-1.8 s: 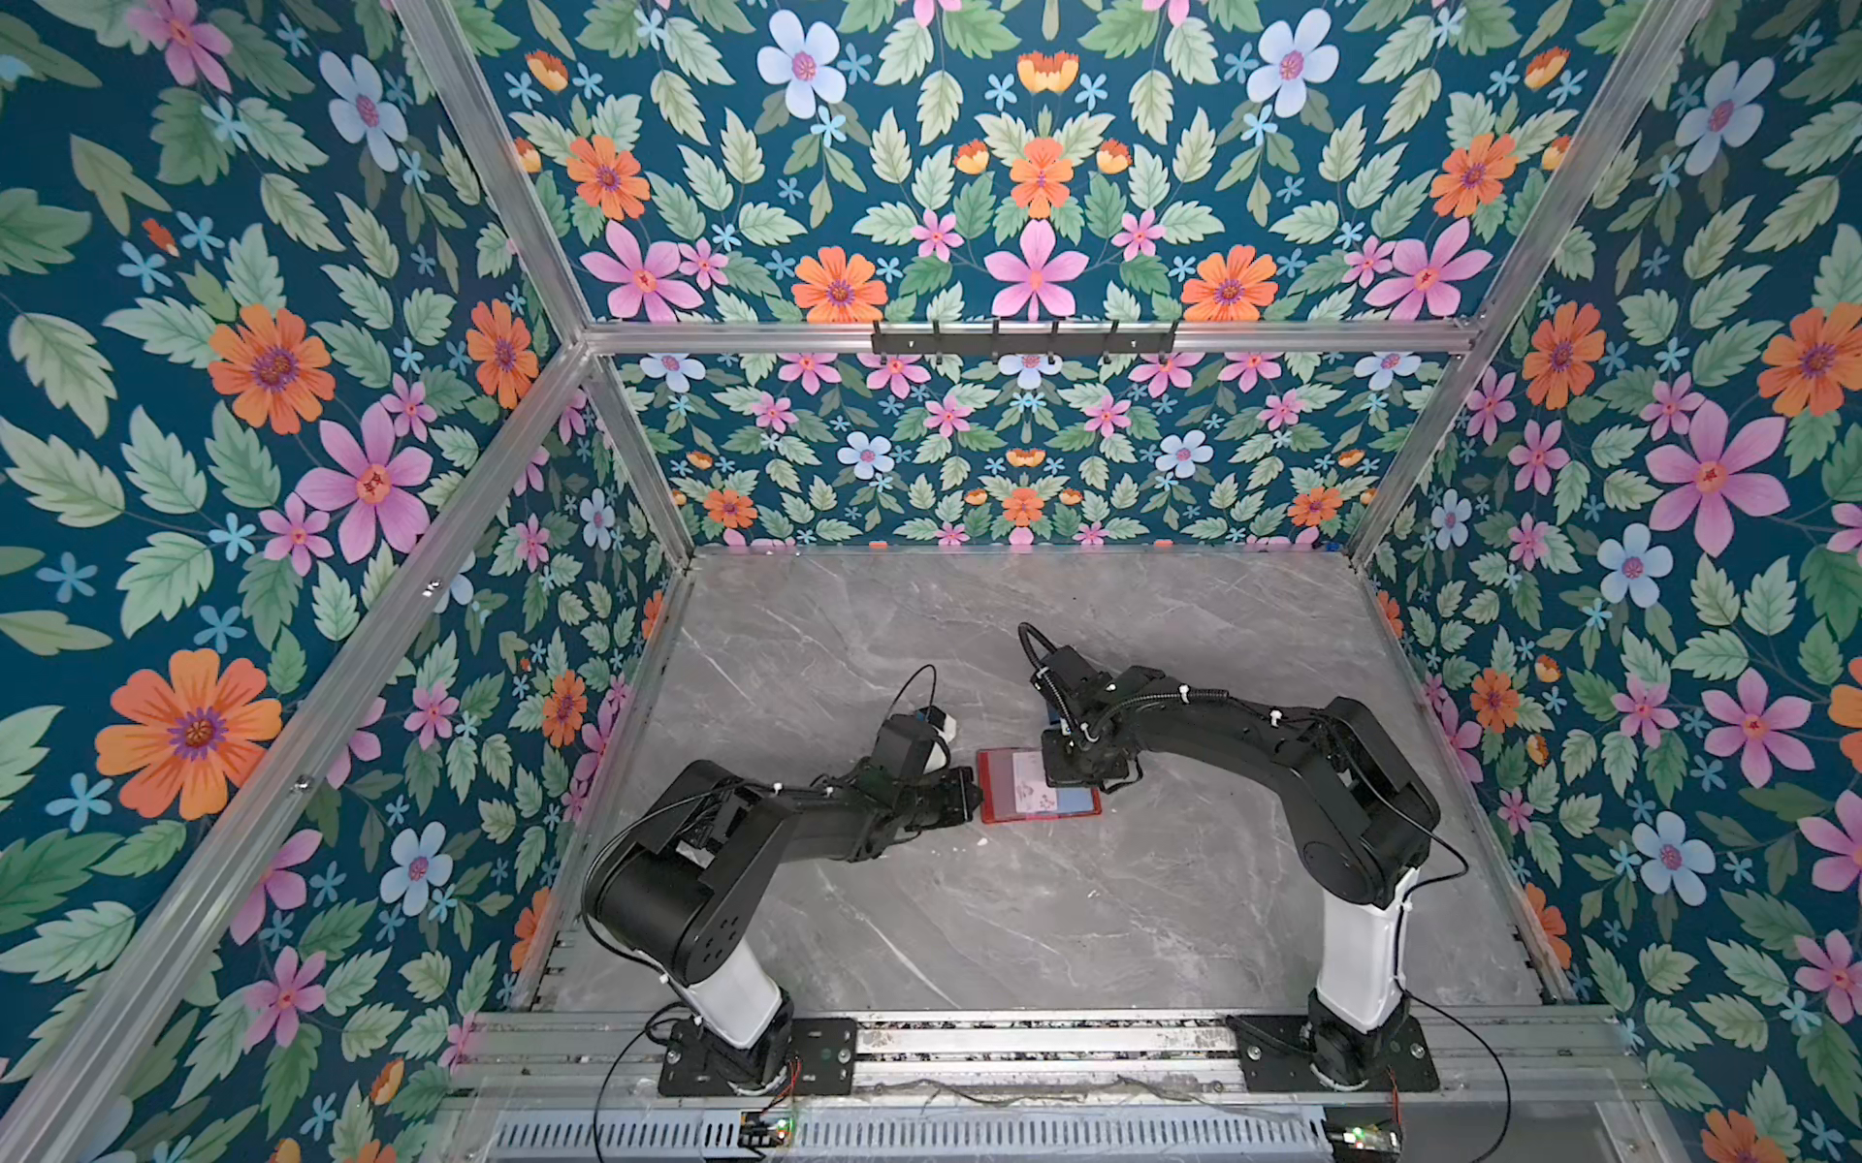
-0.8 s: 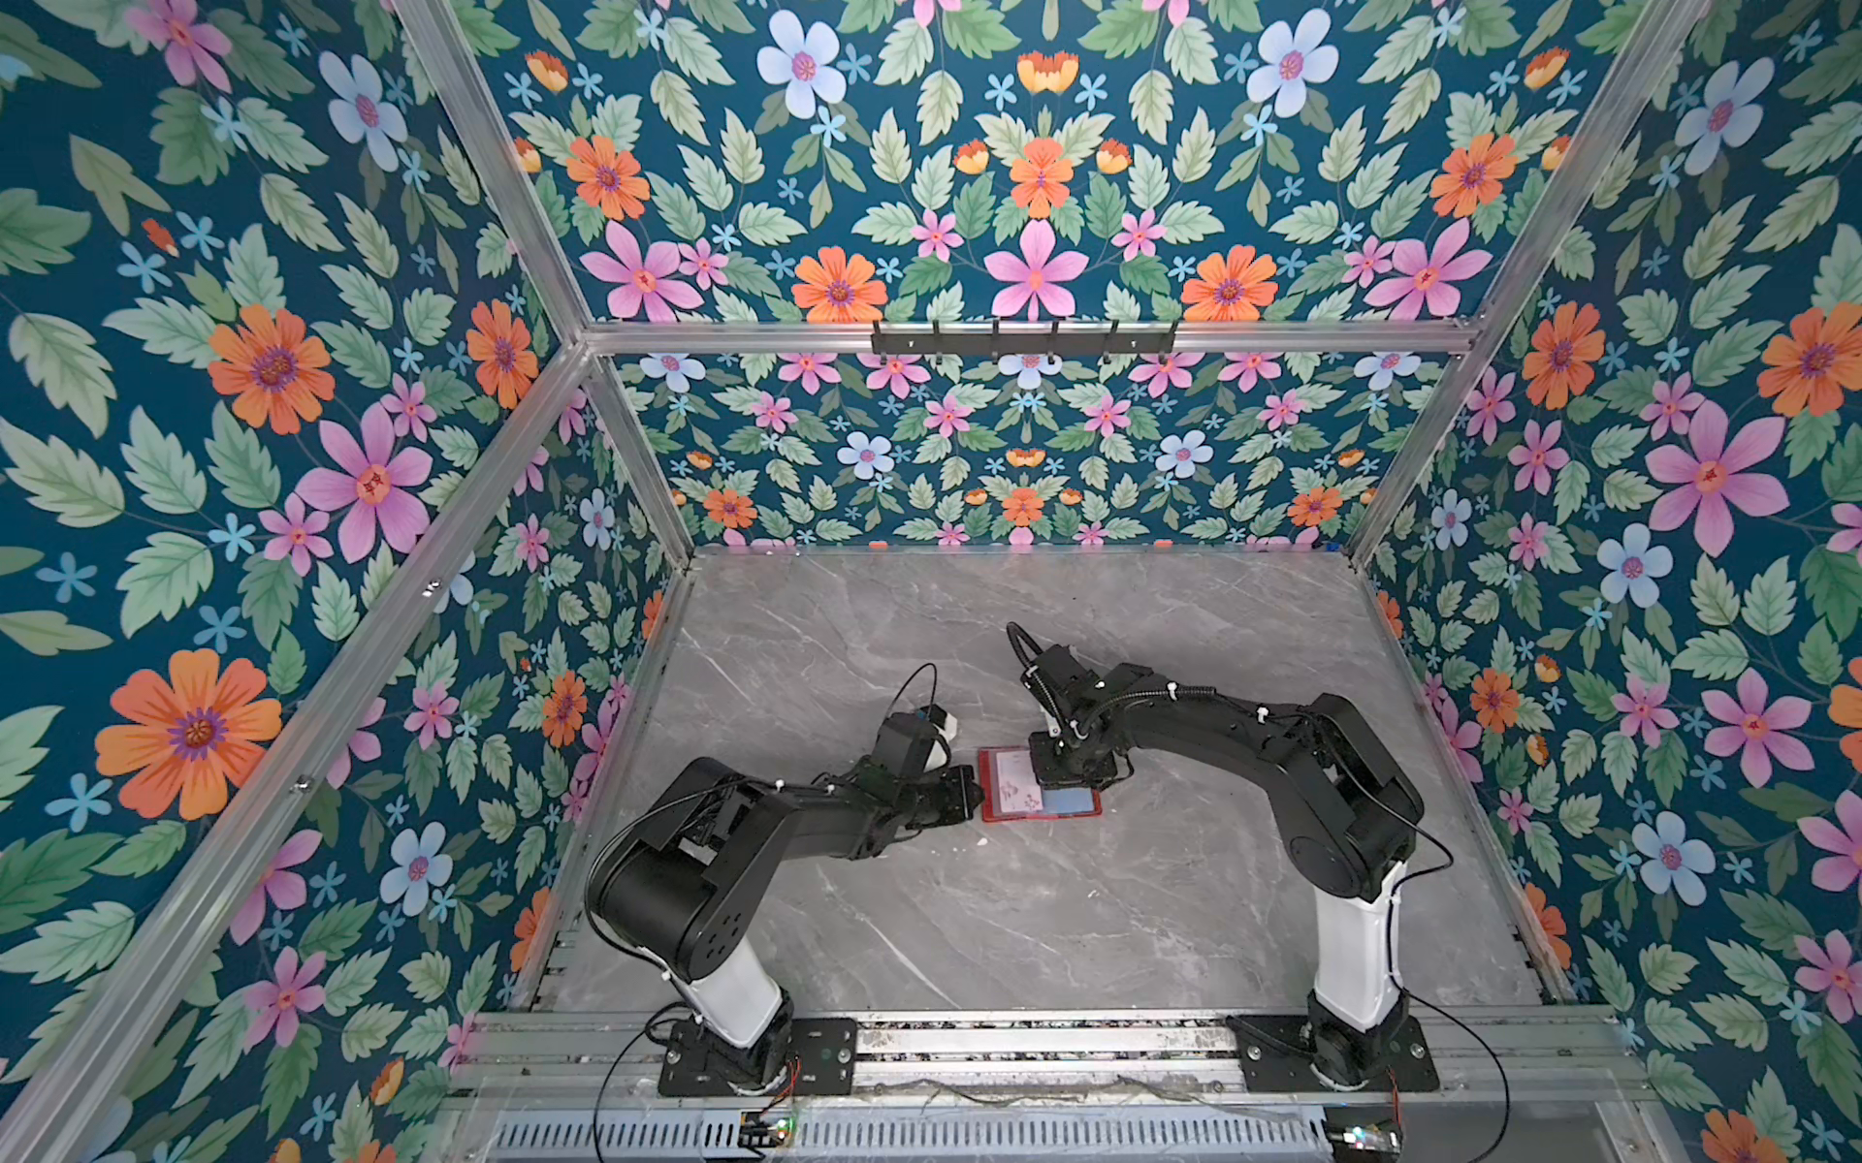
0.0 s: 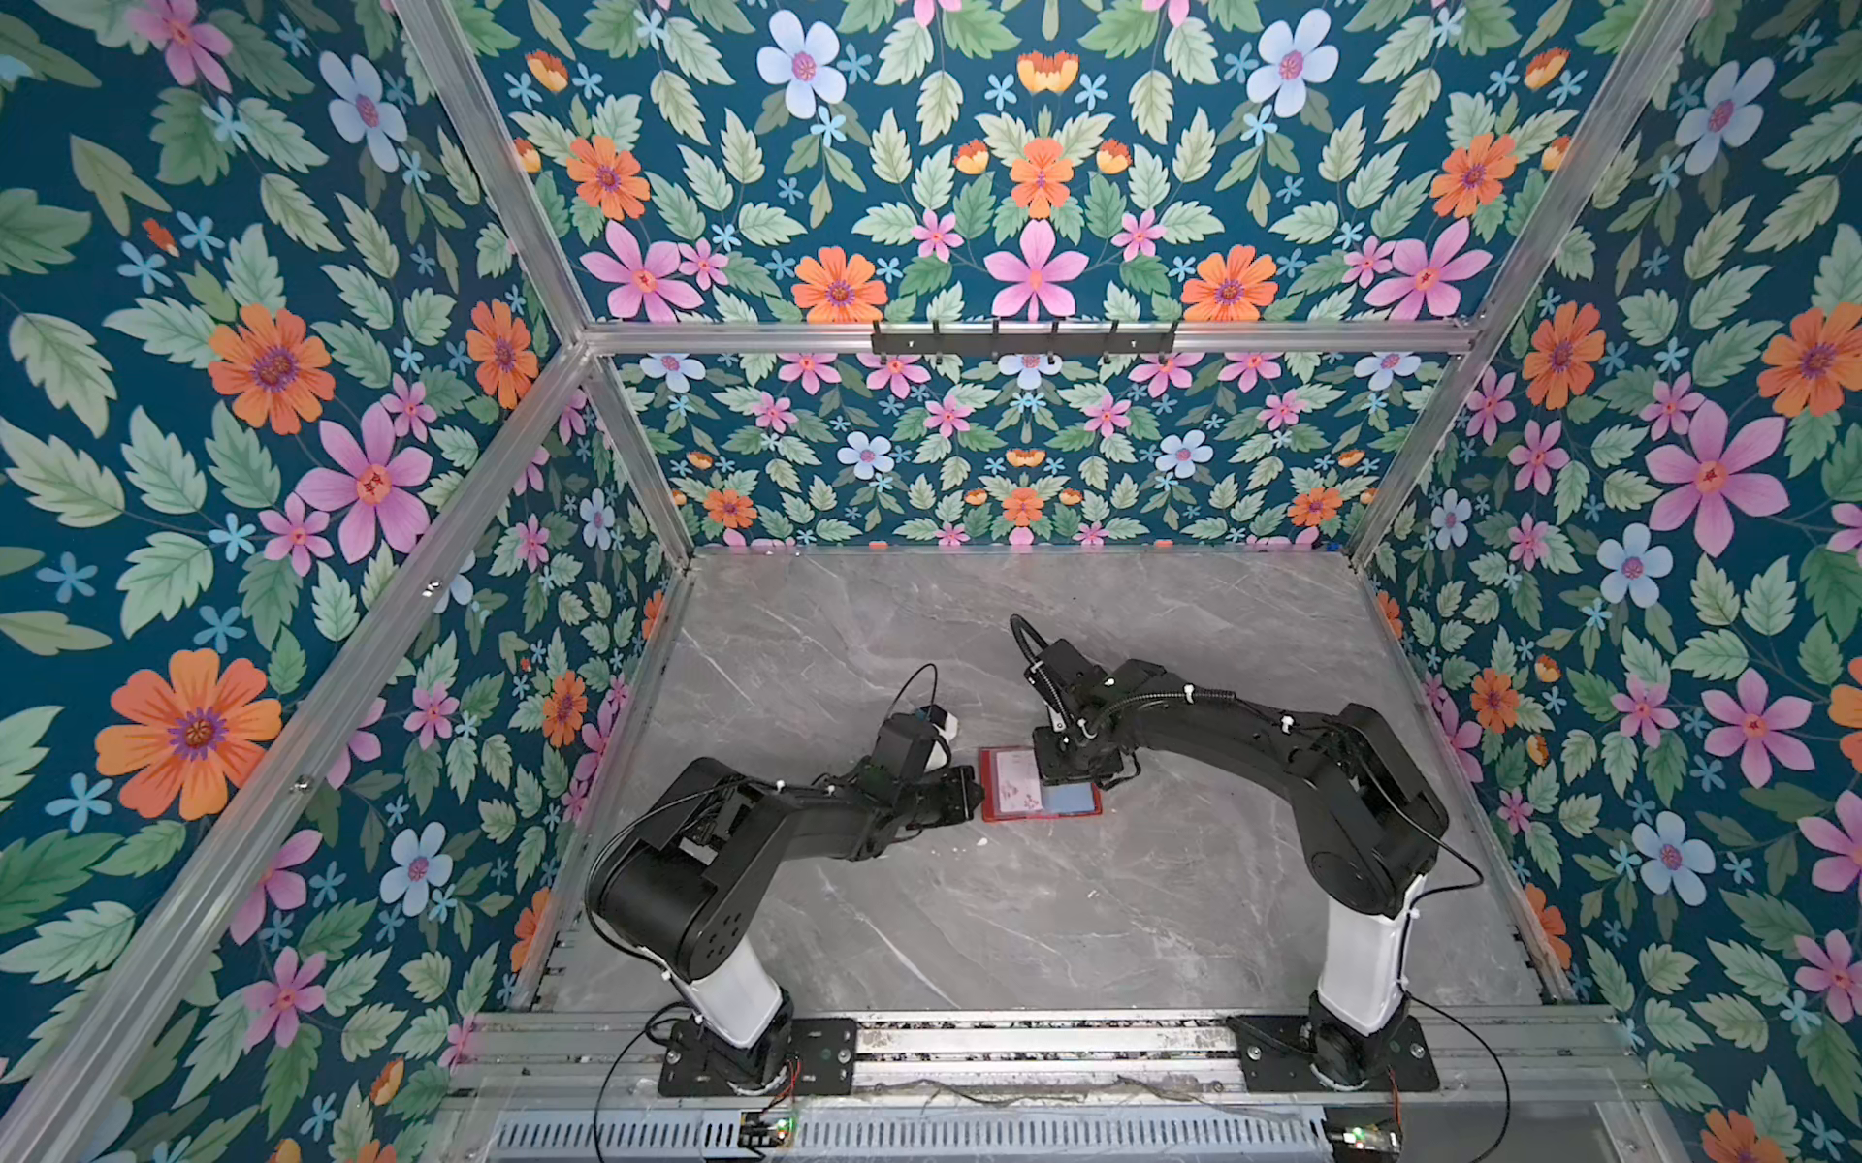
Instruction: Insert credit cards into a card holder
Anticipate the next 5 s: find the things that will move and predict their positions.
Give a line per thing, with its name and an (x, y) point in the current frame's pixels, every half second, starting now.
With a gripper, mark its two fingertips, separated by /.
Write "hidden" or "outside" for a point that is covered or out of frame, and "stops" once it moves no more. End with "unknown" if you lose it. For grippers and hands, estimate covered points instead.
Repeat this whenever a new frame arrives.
robot's left gripper: (981, 796)/(981, 796) (980, 797)/(980, 797) (981, 796)/(981, 796) (981, 794)/(981, 794) (971, 779)/(986, 778) (956, 762)/(984, 762) (1016, 763)/(1037, 762) (1046, 773)/(1061, 772) (1054, 778)/(1064, 778) stops
robot's right gripper: (1042, 775)/(1071, 772) (1045, 779)/(1047, 779) (1042, 782)/(1044, 782) (1035, 786)/(1045, 785) (1074, 786)/(1083, 787) (1075, 793)/(1084, 793) (1083, 789)/(1093, 790) stops

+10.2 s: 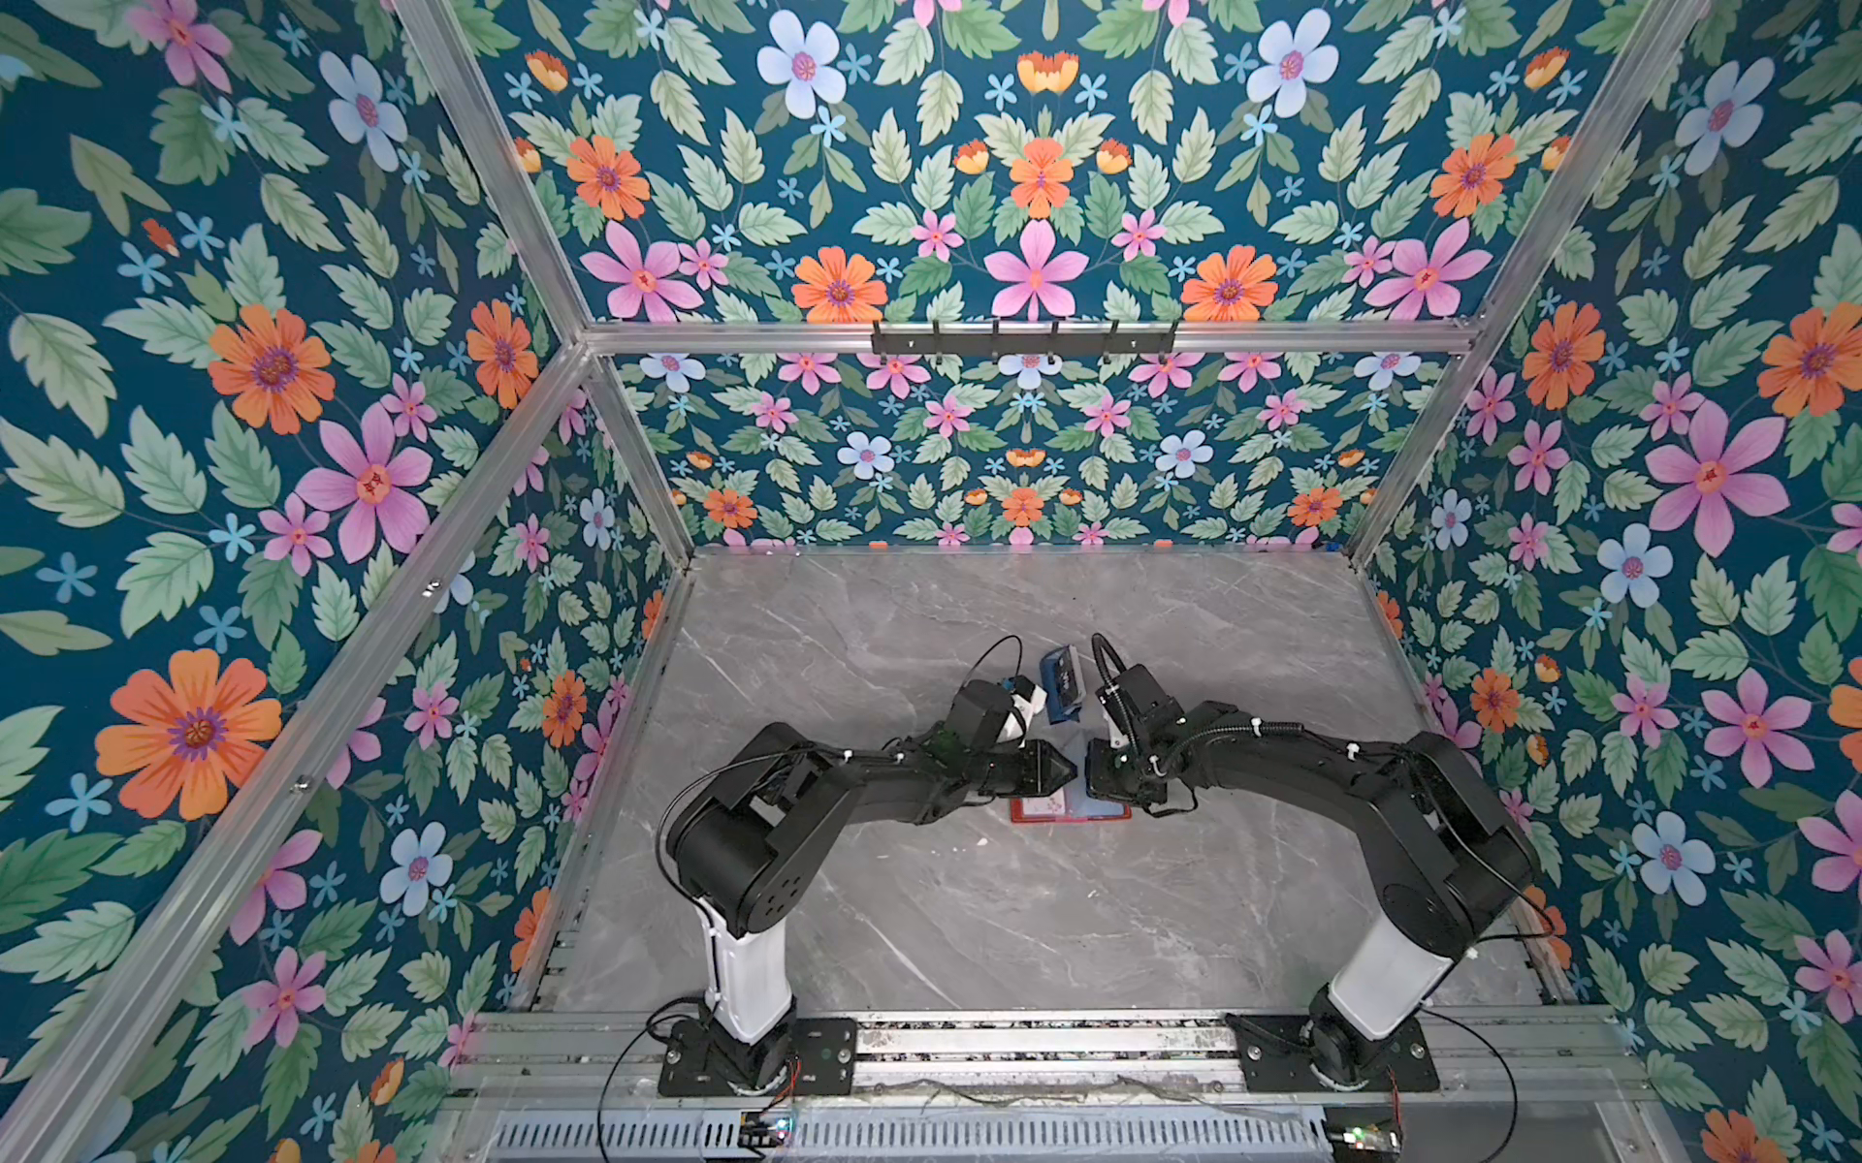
robot's left gripper: (1063, 772)/(1076, 771) (1018, 758)/(1035, 758) (1028, 774)/(1041, 775) (1037, 706)/(1057, 705) (1028, 674)/(1049, 671) (1039, 680)/(1053, 677) stops
robot's right gripper: (1081, 786)/(1103, 790) (1048, 782)/(1070, 785) (1054, 778)/(1076, 781) (1084, 720)/(1112, 724) (1074, 668)/(1103, 669) stops

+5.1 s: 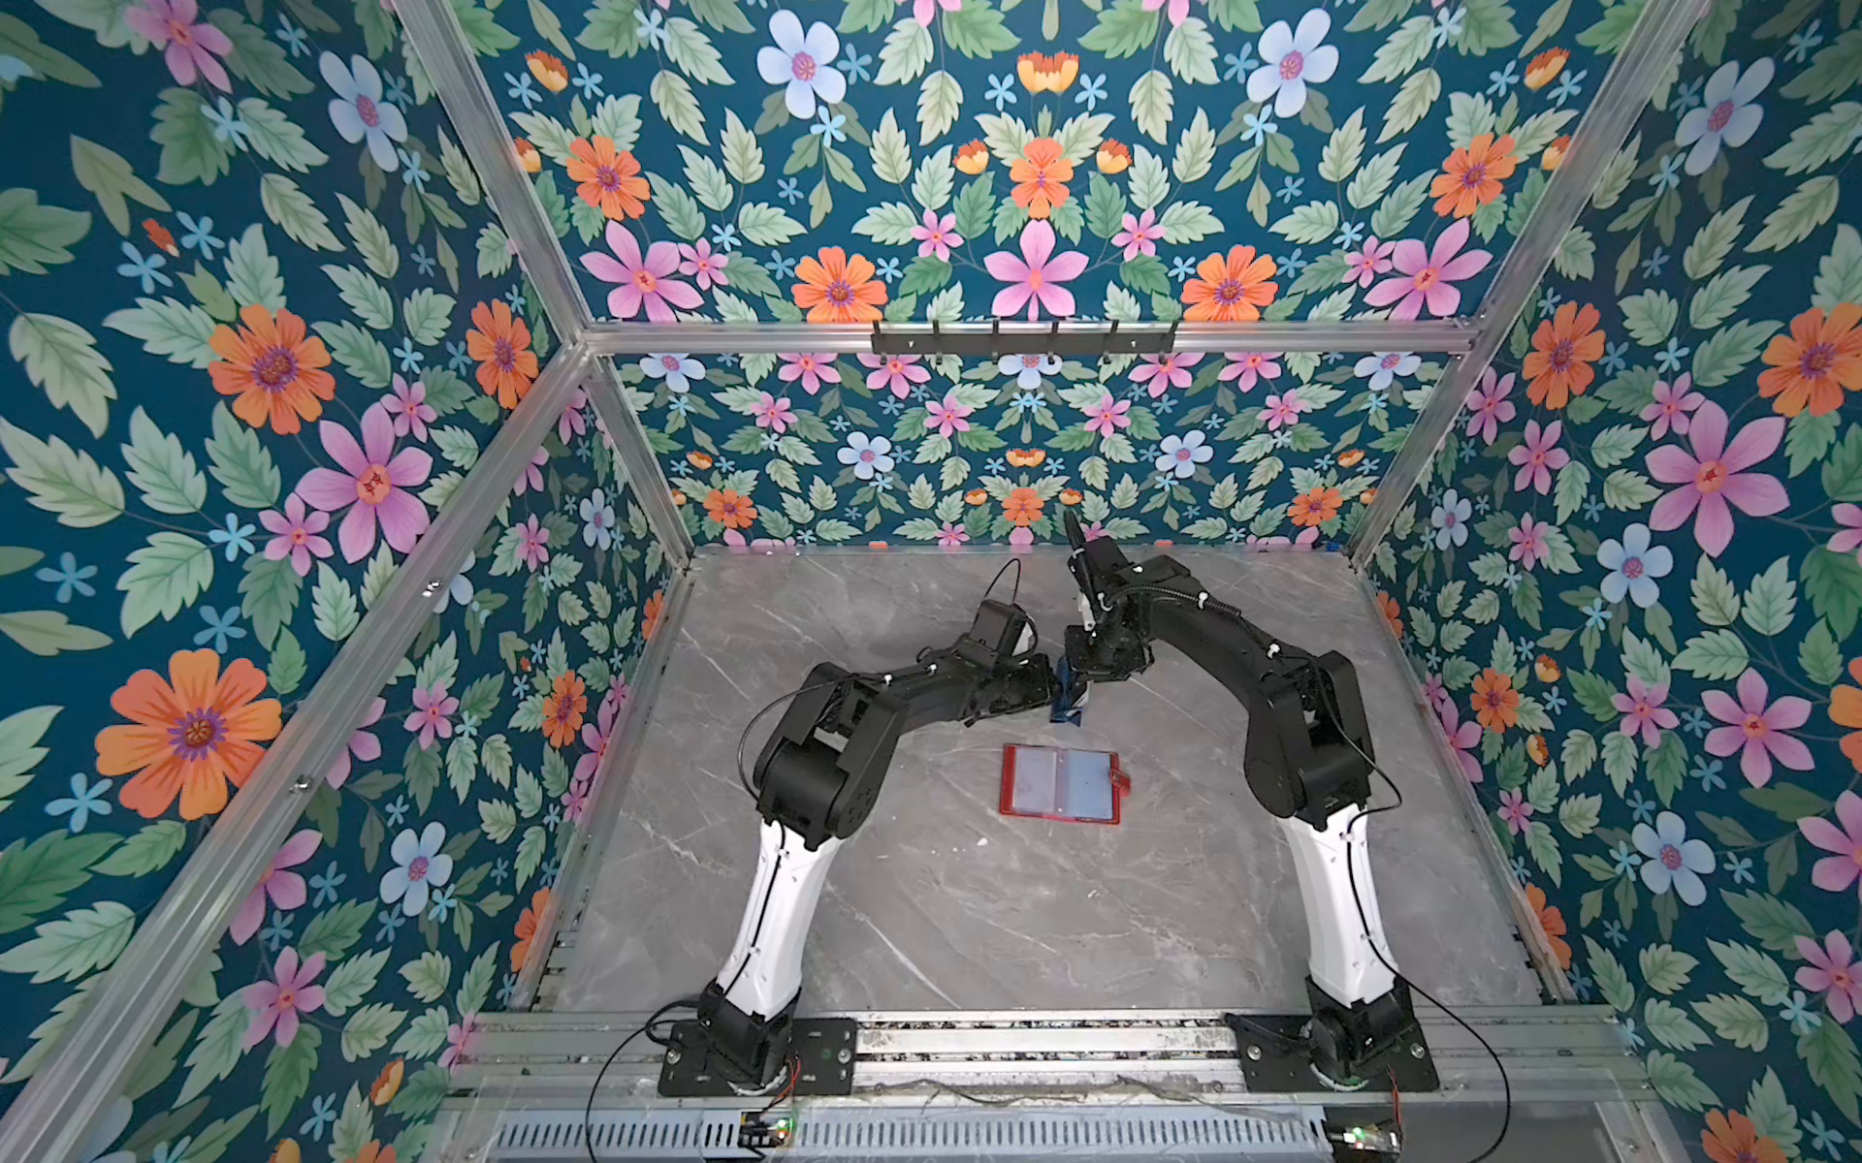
black credit card: (1074, 680) (1078, 679) (1079, 677) (1081, 676) (1089, 690) (1102, 719) (1097, 757) (1085, 774) stops
robot's left gripper: (1049, 690)/(1059, 687) (1048, 689)/(1059, 686) (1048, 690)/(1059, 687) (1049, 690)/(1060, 688) (1046, 686)/(1066, 680) (1011, 694)/(1036, 692) (981, 761)/(1006, 760) (995, 780)/(1012, 778) stops
robot's right gripper: (1080, 676)/(1096, 676) (1082, 673)/(1097, 673) (1086, 671)/(1099, 670) (1088, 666)/(1089, 666) (1100, 662)/(1100, 662) (1110, 703)/(1111, 703) (1099, 760)/(1100, 760) (1080, 771)/(1081, 772) stops

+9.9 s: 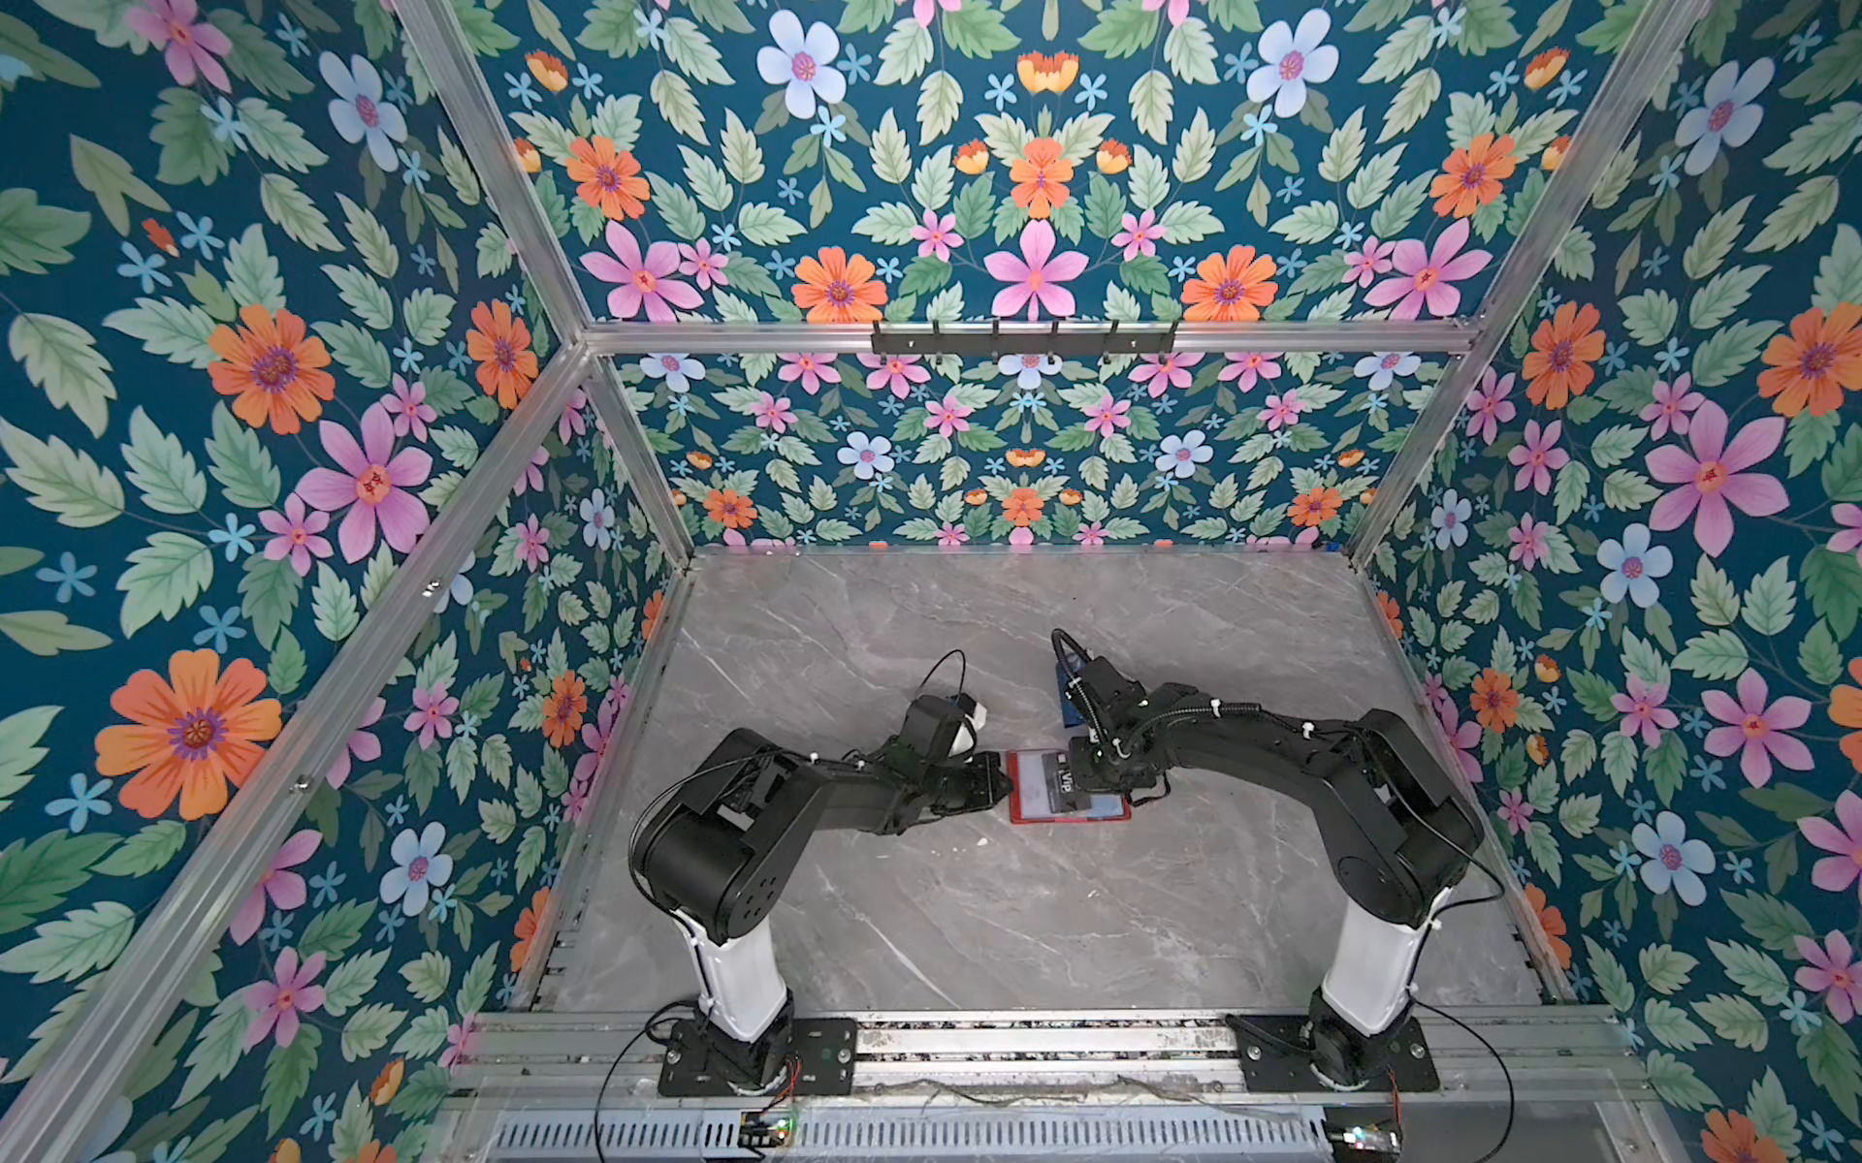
black credit card: (1062, 782) (1044, 782) (1042, 782) (1040, 782) (1039, 782) (1038, 777) (1036, 769) (1027, 762) stops
robot's left gripper: (1010, 787)/(1010, 787) (1010, 787)/(1010, 787) (1010, 787)/(1010, 787) (1010, 787)/(1010, 787) (1009, 787)/(1009, 787) (1009, 787)/(1009, 787) (992, 771)/(1006, 770) (983, 759)/(1004, 759) (959, 757)/(986, 757) (1008, 762)/(1026, 762) (1048, 767)/(1057, 766)

